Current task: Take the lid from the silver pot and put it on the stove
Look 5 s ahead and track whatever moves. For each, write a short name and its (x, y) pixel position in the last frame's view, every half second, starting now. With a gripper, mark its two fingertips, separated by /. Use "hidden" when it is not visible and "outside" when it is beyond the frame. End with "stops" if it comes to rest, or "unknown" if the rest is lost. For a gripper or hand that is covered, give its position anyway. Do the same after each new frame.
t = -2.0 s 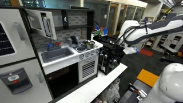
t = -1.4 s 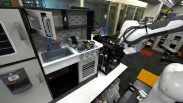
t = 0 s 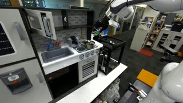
gripper: (100, 32)/(94, 31) (95, 31)/(92, 30) (94, 31)/(92, 31) (93, 30)/(91, 30) (89, 26)/(91, 27) (88, 31)/(93, 33) (87, 34)/(93, 37) (87, 33)/(92, 36) (87, 33)/(92, 36) (88, 34)/(93, 37) (87, 37)/(93, 40)

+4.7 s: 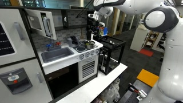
gripper: (87, 35)/(93, 38) (87, 37)/(93, 40) (88, 38)/(95, 40) (89, 39)/(95, 40) (88, 38)/(94, 40) (88, 38)/(94, 40) (88, 39)/(93, 41) (88, 39)/(93, 41) (88, 39)/(93, 41) (89, 40)/(92, 41) (90, 41)/(90, 41)

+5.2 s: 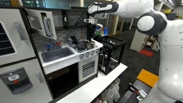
silver pot lid: (89, 43) (88, 41) (87, 37) (86, 34) (84, 35) (82, 38) (80, 42) (78, 48) (79, 50) (81, 51) (81, 51)
gripper: (90, 41)/(90, 41) (90, 41)/(90, 41) (90, 37)/(90, 37) (88, 32)/(88, 32) (83, 32)/(84, 32) (82, 34)/(82, 35) (81, 41)/(82, 41) (79, 47)/(80, 47) (81, 50)/(81, 50) (83, 50)/(83, 50) (83, 49)/(83, 49)

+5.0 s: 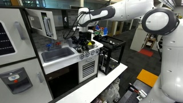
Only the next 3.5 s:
gripper: (83, 49)/(83, 49) (83, 49)/(83, 49) (81, 48)/(84, 49) (80, 46)/(87, 47) (83, 41)/(91, 42) (86, 33)/(95, 35) (89, 27)/(95, 30) (88, 24)/(91, 28)

